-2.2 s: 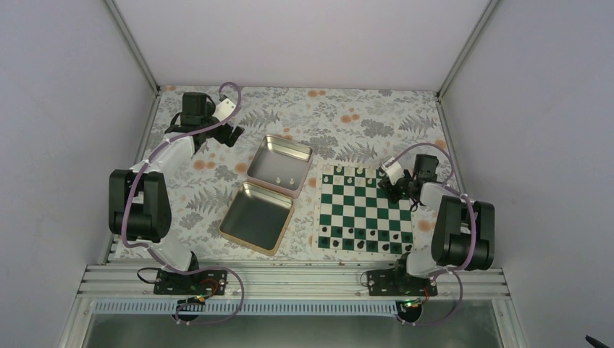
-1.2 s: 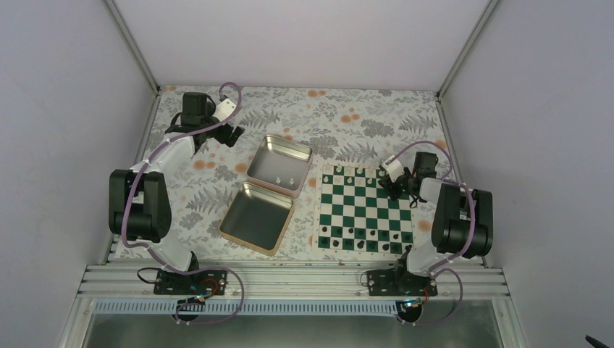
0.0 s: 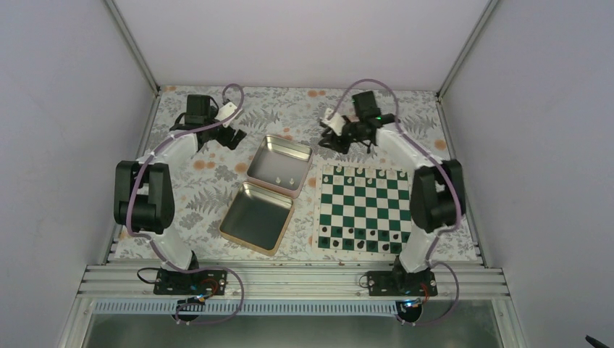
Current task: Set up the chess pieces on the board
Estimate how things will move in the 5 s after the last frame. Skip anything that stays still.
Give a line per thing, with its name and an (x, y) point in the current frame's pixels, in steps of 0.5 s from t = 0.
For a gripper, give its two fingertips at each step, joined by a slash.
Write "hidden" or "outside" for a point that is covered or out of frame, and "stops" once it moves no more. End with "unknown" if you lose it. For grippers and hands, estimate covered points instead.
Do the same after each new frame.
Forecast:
robot's right gripper: (319, 144)/(322, 137) (286, 160)/(287, 152) (282, 179)/(281, 171) (281, 182)/(279, 173) (277, 182)/(276, 173) (276, 181)/(276, 176) (276, 175)/(276, 173) (314, 138)/(315, 136) (370, 176)/(372, 174) (388, 182)/(390, 180) (392, 183)/(394, 182)

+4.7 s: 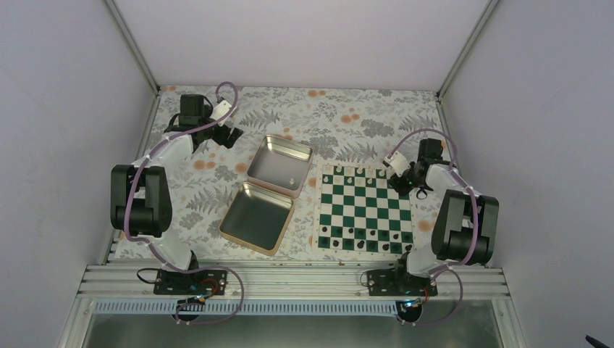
robot's right gripper: (390, 183)/(392, 181) (392, 184)/(394, 182) (391, 182)/(393, 180) (390, 183)/(395, 178) (365, 147)/(371, 139) (297, 163)/(298, 155) (292, 174)/(293, 165) (291, 183)/(291, 174) (292, 183)/(292, 177) (290, 179)/(290, 177) (302, 146)/(302, 144)

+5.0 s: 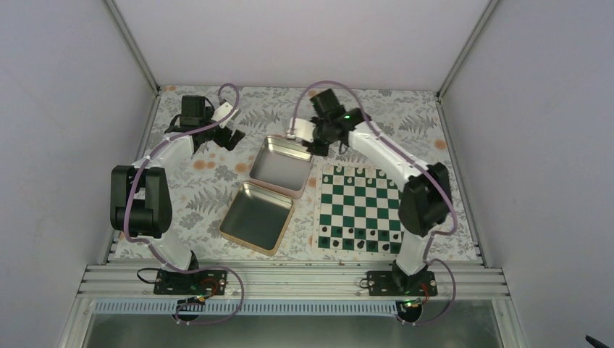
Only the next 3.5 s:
robot's right gripper: (305, 144)/(305, 143) (380, 158)/(381, 157) (406, 179)/(408, 177) (405, 183)/(407, 181) (404, 182)/(406, 181) (403, 182)/(406, 180) (402, 182)/(407, 179) (384, 151)/(403, 130)

